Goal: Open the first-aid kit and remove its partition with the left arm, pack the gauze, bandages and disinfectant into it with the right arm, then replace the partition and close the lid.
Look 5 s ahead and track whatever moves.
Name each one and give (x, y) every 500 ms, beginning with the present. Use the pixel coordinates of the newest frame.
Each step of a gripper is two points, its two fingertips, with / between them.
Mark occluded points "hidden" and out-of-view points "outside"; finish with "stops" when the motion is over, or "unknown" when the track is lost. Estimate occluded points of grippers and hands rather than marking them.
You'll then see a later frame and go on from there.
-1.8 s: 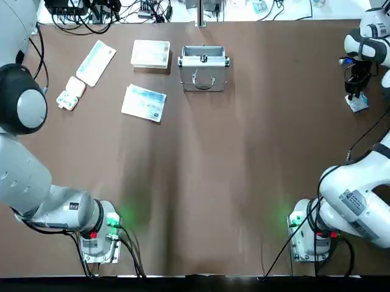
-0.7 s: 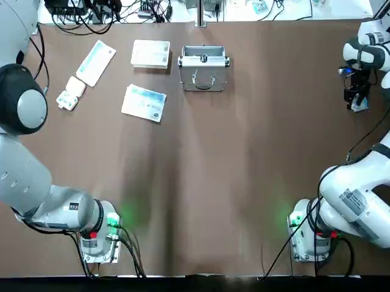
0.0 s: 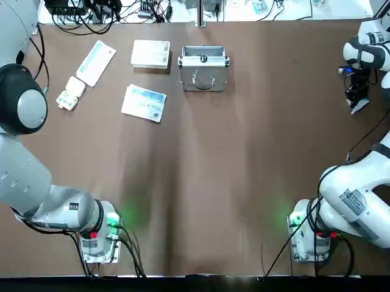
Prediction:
small blue and white packet: (358, 105) (351, 94) (329, 73) (290, 55) (253, 48) (227, 47) (215, 50) hidden hidden hidden hidden
left gripper: outside outside (97, 18)/(116, 18) (99, 19)/(117, 18) (101, 21)/(120, 20) (107, 25)/(125, 25) (115, 34)/(133, 36) (126, 46)/(142, 48) (133, 55)/(148, 57) (135, 58)/(150, 60) (140, 58)/(150, 60)
right gripper: (352, 108)/(355, 105) (346, 96)/(349, 94) (325, 73)/(328, 71) (286, 52)/(292, 52) (250, 44)/(258, 45) (224, 43)/(232, 47) (212, 49)/(218, 53) (207, 55)/(213, 58) (208, 50)/(213, 55) (217, 29)/(221, 39) (236, 36)/(242, 44)

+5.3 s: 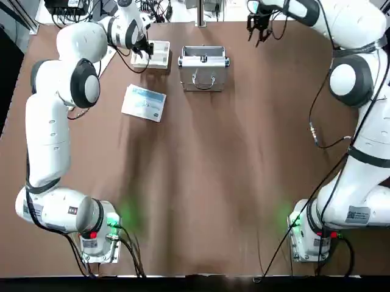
white plastic partition tray: (151, 54) (151, 54) (151, 54) (149, 50) (145, 35) (163, 35) (183, 39) (192, 43) (197, 46) (202, 47) (202, 51)
left gripper: (141, 58)/(150, 59) (142, 57)/(148, 57) (145, 58)/(148, 59) (144, 55)/(146, 55) (140, 40)/(142, 41) (158, 40)/(160, 41) (177, 45)/(180, 45) (185, 49)/(188, 49) (190, 53)/(192, 53) (195, 54)/(198, 54) (196, 58)/(198, 58)
right gripper: (249, 41)/(256, 47) (274, 34)/(287, 39) (294, 29)/(312, 32) (305, 22)/(325, 24) (320, 12)/(341, 11) (326, 3)/(349, 2) (331, 8)/(355, 7) stops

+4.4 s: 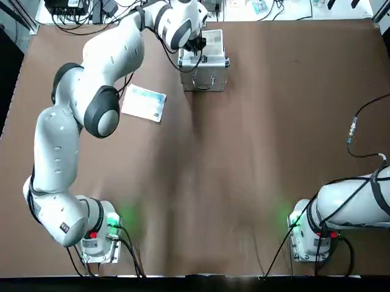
white plastic partition tray: (202, 46) (202, 50) (203, 55) (203, 57) stops
left gripper: (195, 54)/(197, 54) (196, 58)/(198, 58) (196, 62)/(199, 62) (197, 64)/(199, 64) (196, 65)/(200, 65) (195, 65)/(201, 64) (191, 59)/(201, 58) (188, 53)/(201, 52) (181, 43)/(199, 40) (174, 48)/(196, 45) (183, 74)/(196, 73)
right gripper: (330, 9)/(353, 8) (329, 9)/(353, 8) (329, 9)/(352, 8) (328, 9)/(352, 7) (328, 9)/(352, 7) (327, 9)/(351, 7) (326, 9)/(349, 8) (324, 10)/(348, 8) (319, 13)/(342, 11) (318, 13)/(341, 11) (324, 6)/(348, 5)

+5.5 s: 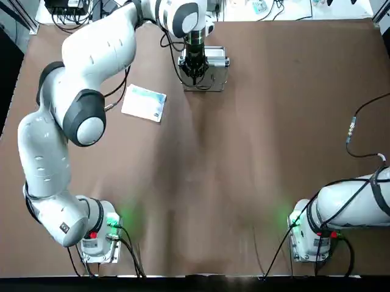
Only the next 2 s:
left gripper: (193, 82)/(197, 82) (190, 56)/(194, 56) (176, 33)/(184, 32) outside outside

